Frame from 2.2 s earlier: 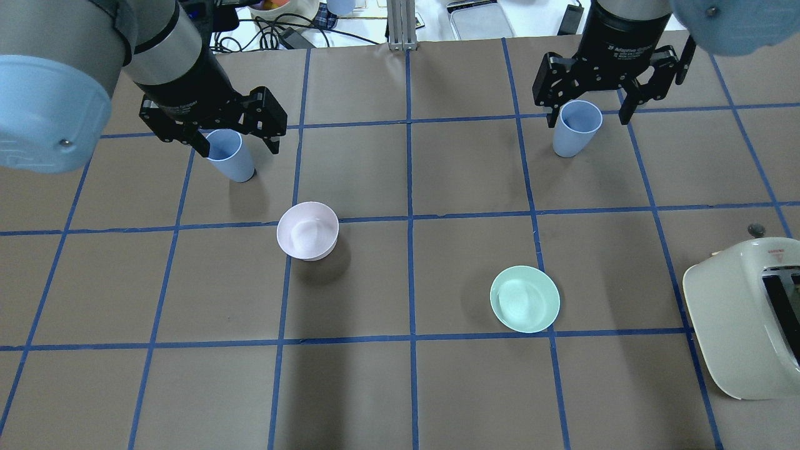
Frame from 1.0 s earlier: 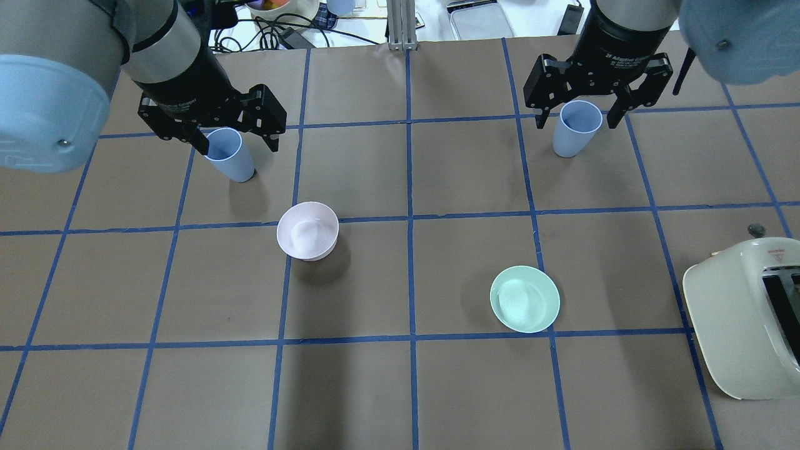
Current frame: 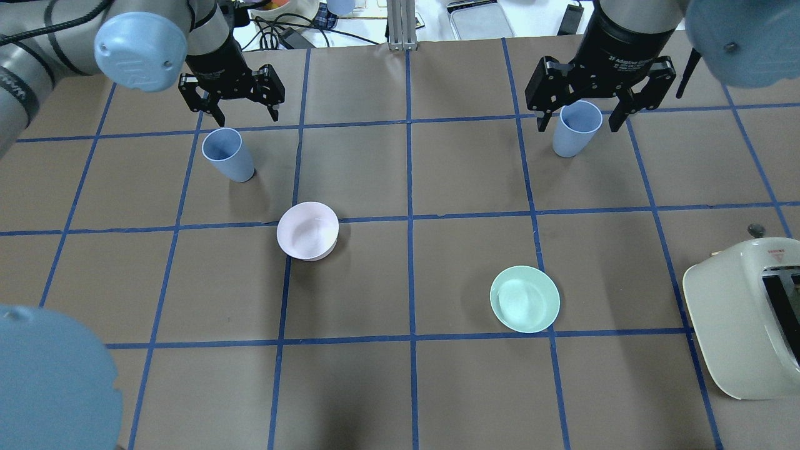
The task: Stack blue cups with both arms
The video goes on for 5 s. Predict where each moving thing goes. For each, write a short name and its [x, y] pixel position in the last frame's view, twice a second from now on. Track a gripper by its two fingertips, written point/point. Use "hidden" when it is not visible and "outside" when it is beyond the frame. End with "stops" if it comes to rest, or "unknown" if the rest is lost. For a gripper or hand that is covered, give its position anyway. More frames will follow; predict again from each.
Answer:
blue cup: [229, 155] [229, 155] [235, 149] [254, 137] [349, 153] [400, 175] [406, 178] stops
blue cup: [576, 129] [576, 129] [576, 129] [576, 129] [576, 129] [576, 129] [576, 129] [576, 129] [571, 128] [539, 121] [508, 114]
robot's left gripper: [224, 124]/[272, 118] [229, 143]/[265, 140] [247, 147]/[254, 146] [270, 128]/[272, 128] [370, 137]/[372, 137] [419, 165]/[421, 165] [414, 164]/[435, 161] [347, 117]/[400, 109] [259, 133]/[322, 125] [222, 156]/[285, 152] [213, 147]/[277, 145]
robot's right gripper: [543, 126]/[609, 126] [550, 125]/[616, 126] [557, 122]/[623, 123] [614, 99]/[681, 101] [627, 57]/[684, 62] [605, 81]/[653, 83] [593, 109]/[638, 111] [588, 118]/[631, 120] [593, 130]/[614, 132] [604, 127]/[606, 127] [558, 110]/[560, 110]

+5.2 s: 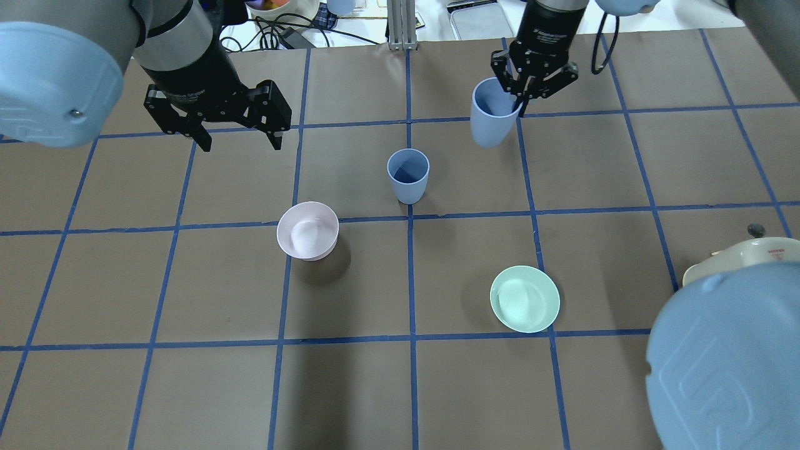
blue cup: [495, 111] [437, 130] [401, 148] [400, 150] [402, 153] [408, 162] stops
robot's right gripper: [517, 113]/[519, 113] [437, 142]/[440, 143] [422, 151]/[425, 152] [421, 151]/[424, 152] [422, 153]/[424, 153] [414, 141]/[442, 148] [465, 87]/[520, 97] [524, 82]/[585, 90] [543, 108]/[607, 116] stops

